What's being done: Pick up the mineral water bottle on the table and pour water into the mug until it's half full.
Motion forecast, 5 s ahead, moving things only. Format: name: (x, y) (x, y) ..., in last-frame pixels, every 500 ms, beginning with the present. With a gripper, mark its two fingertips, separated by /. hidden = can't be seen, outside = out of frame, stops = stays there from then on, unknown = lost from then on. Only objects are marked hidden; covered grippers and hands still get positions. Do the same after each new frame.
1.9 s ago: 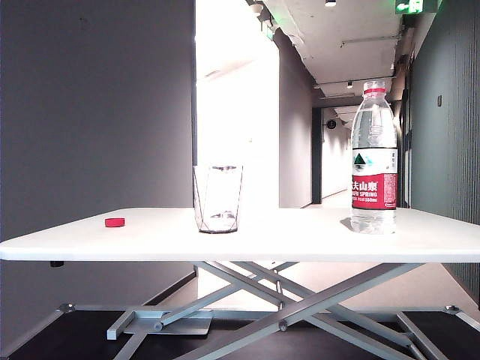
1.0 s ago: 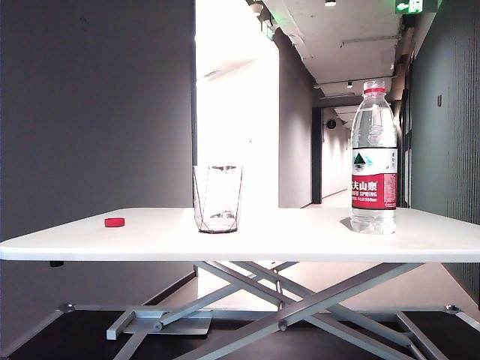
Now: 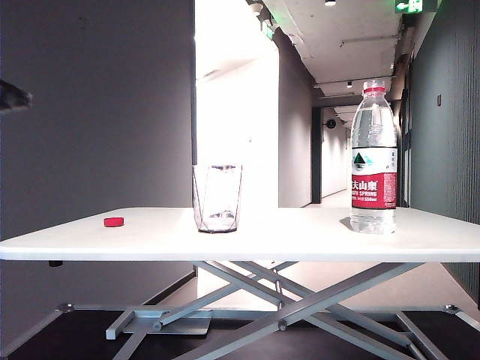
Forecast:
robot's left gripper: (25, 101)/(26, 100) (36, 117)/(37, 117) (37, 109)/(41, 108) (37, 109)/(41, 109) (37, 109)/(41, 109) (37, 109)/(41, 109) (37, 113)/(41, 112) (37, 121)/(40, 120) stops
robot's right gripper: outside (423, 86)/(475, 87) (386, 145)/(430, 142) (364, 164)/(403, 161) (353, 171)/(390, 166) (350, 171)/(386, 167) (353, 171)/(382, 167) (354, 170)/(379, 168) (354, 170)/(379, 167) (358, 168)/(375, 166) (351, 167)/(368, 166)

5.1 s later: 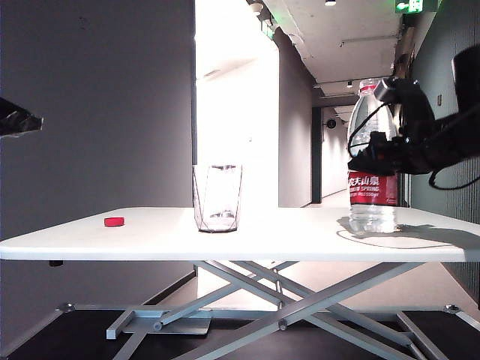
clear water bottle with red label: (373, 157) (351, 141) (322, 126) (311, 124) (305, 143) (297, 161) (297, 168) (300, 175) (305, 172) (305, 164) (302, 154)
robot's right gripper: (352, 165)/(369, 165) (333, 152)/(350, 148) (306, 140)/(323, 134) (301, 133)/(317, 124) (295, 156)/(310, 147) (282, 175)/(295, 163) (287, 187)/(297, 171) (296, 194)/(301, 176) (305, 191)/(306, 171) (305, 181)/(304, 161) (303, 171)/(301, 151)

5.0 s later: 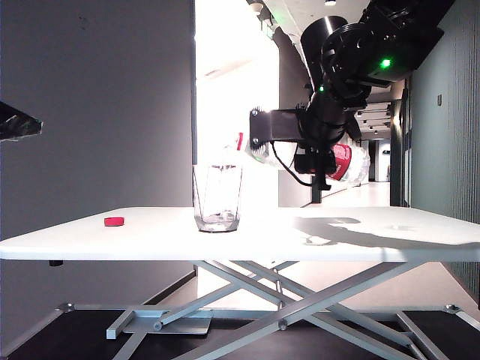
clear water bottle with red label: (302, 154) (306, 155) (309, 155) (309, 155) (298, 160) (289, 156) (315, 133) (297, 159) (289, 160) (289, 150) (289, 156)
robot's right gripper: (302, 171)/(301, 151) (308, 171)/(304, 152) (312, 171)/(306, 151) (312, 171)/(307, 151) (300, 176)/(304, 157) (278, 168)/(295, 159) (296, 141)/(314, 143) (280, 167)/(296, 167) (273, 168)/(287, 166) (273, 161)/(287, 158) (273, 167)/(287, 164)

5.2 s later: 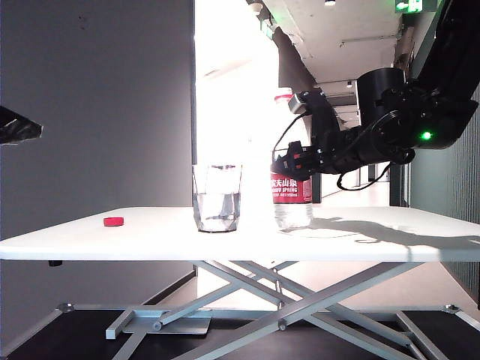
robot's left gripper: (36, 132)/(40, 132) (36, 132)/(40, 132) (36, 134)/(40, 134) (36, 136)/(39, 137) (36, 137)/(39, 137) (35, 141)/(39, 141) (36, 136)/(39, 136) (31, 108)/(31, 108) outside outside outside
robot's right gripper: (273, 168)/(287, 165) (273, 168)/(287, 165) (267, 165)/(291, 160) (264, 166)/(292, 160) (271, 161)/(296, 160) (285, 173)/(310, 172) (323, 150)/(353, 152) (390, 84)/(390, 84) (417, 70)/(417, 70) (474, 34)/(474, 34) outside

